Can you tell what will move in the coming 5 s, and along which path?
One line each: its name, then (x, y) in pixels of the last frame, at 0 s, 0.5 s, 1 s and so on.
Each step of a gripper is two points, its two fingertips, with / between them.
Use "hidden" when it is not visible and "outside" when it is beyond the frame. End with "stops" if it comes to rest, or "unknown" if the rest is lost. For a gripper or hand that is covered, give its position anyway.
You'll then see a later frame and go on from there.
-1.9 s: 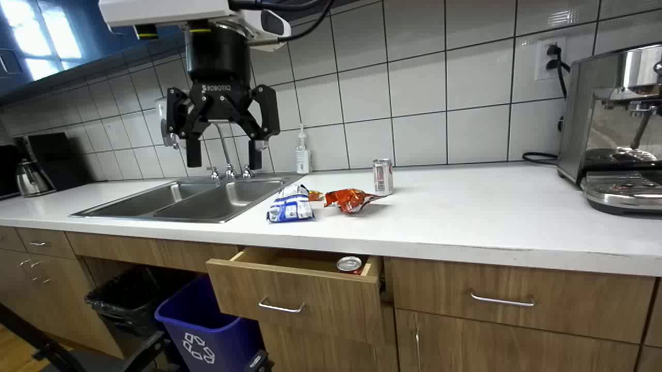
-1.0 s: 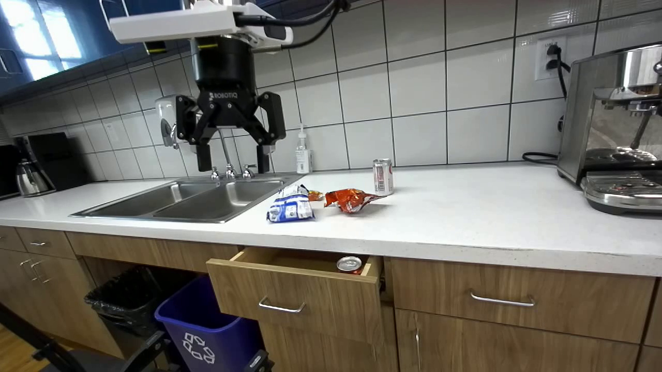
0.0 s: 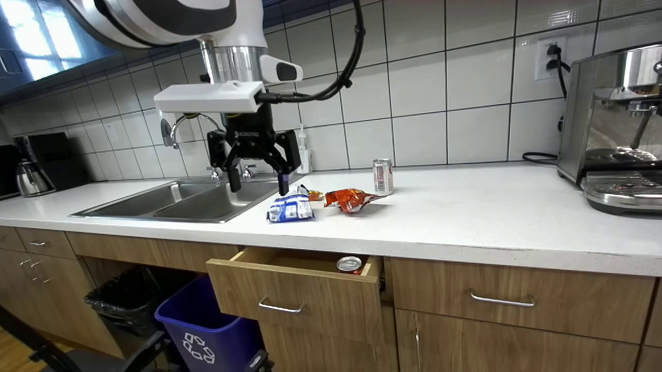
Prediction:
gripper: (284, 193)/(238, 191) (288, 206)/(246, 206) (291, 223)/(251, 223) (293, 237)/(255, 239) (293, 249)/(256, 251) (297, 256)/(262, 257) (304, 260)/(270, 261) (306, 266)/(273, 267) (306, 266)/(273, 267) (305, 268)/(272, 268) (302, 272)/(268, 272)

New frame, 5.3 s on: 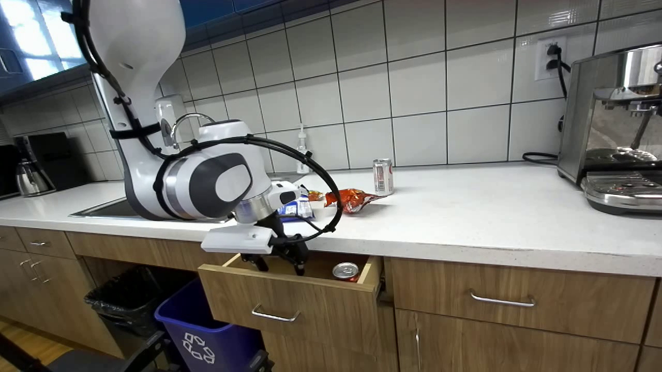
wooden drawer: (294, 296) (293, 297) (291, 299) (290, 300) (288, 303) (284, 307) stops
red soda can: (346, 279) (345, 281) (343, 284) (342, 286) (339, 291) (336, 298) (335, 301) stops
gripper: (300, 274)/(266, 275) (295, 281)/(260, 280) (294, 283)/(260, 281) (294, 284)/(260, 282) (291, 292)/(256, 288) (287, 303)/(252, 297) (284, 309)/(249, 302) (283, 311)/(248, 304) (283, 312)/(248, 304) (285, 297)/(250, 290) (286, 271)/(251, 265)

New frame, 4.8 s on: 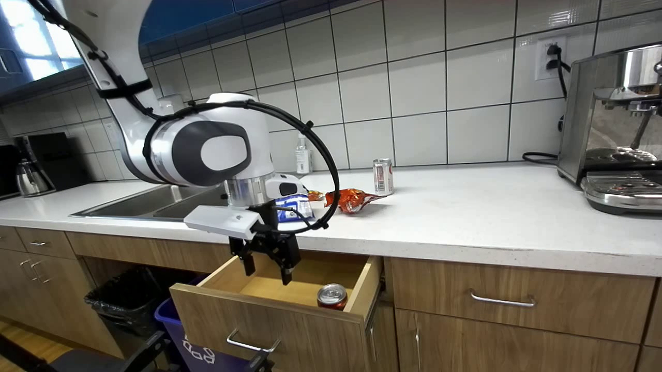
gripper: (287, 282)/(251, 275) (285, 256)/(249, 251) (284, 239)/(247, 234) (288, 225)/(251, 223) (296, 207)/(261, 207) (306, 195)/(272, 198) (312, 189)/(280, 192) stops

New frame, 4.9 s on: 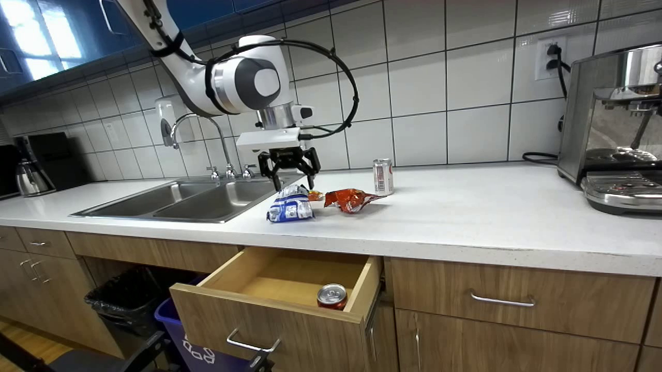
blue and white snack bag: (291, 206) (291, 206) (291, 206) (291, 206) (290, 204) (292, 204) (294, 204) (297, 207) (296, 213) (290, 231) (283, 251)
gripper: (311, 188)/(280, 190) (310, 185)/(279, 188) (312, 181)/(282, 184) (318, 181)/(288, 185) (324, 184)/(295, 187) (327, 188)/(299, 192) (324, 191)/(296, 195) (320, 201)/(292, 204) (314, 204)/(284, 207) (308, 208)/(277, 211) (303, 212)/(271, 215)

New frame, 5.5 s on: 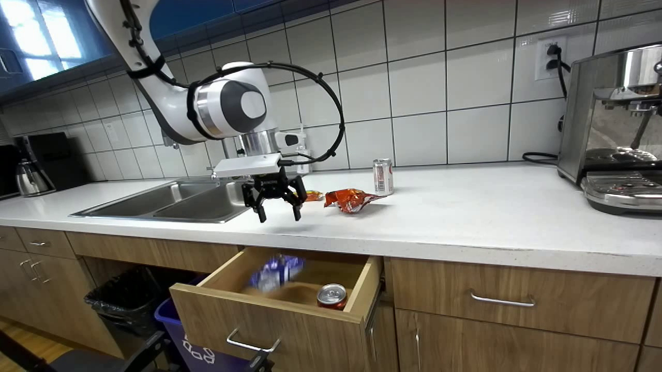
blue and white snack bag: (276, 273) (283, 288) (286, 296) stops
gripper: (297, 219)/(265, 222) (284, 222)/(251, 224) (285, 209)/(253, 212) (296, 192)/(265, 195) (314, 179)/(284, 182) (331, 173)/(302, 176) (344, 171)/(316, 174) (357, 178)/(331, 180) (369, 186)/(342, 187) (374, 196)/(347, 196) (369, 200)/(342, 200)

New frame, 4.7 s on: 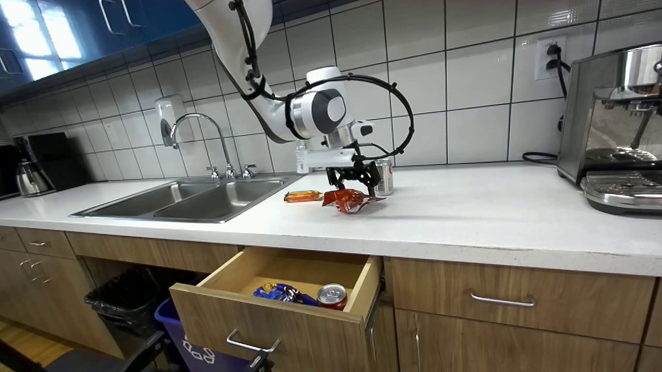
red Doritos bag: (349, 200) (341, 204) (329, 211) (315, 219) (301, 227) (290, 249) (287, 265) stops
gripper: (372, 198)/(345, 198) (366, 202)/(339, 202) (356, 208)/(328, 208) (344, 216)/(315, 214) (331, 222)/(301, 221) (316, 227)/(285, 225) (301, 232)/(270, 231) (292, 239)/(260, 237) (290, 243)/(258, 241) (279, 252)/(247, 250) (263, 260)/(230, 257)

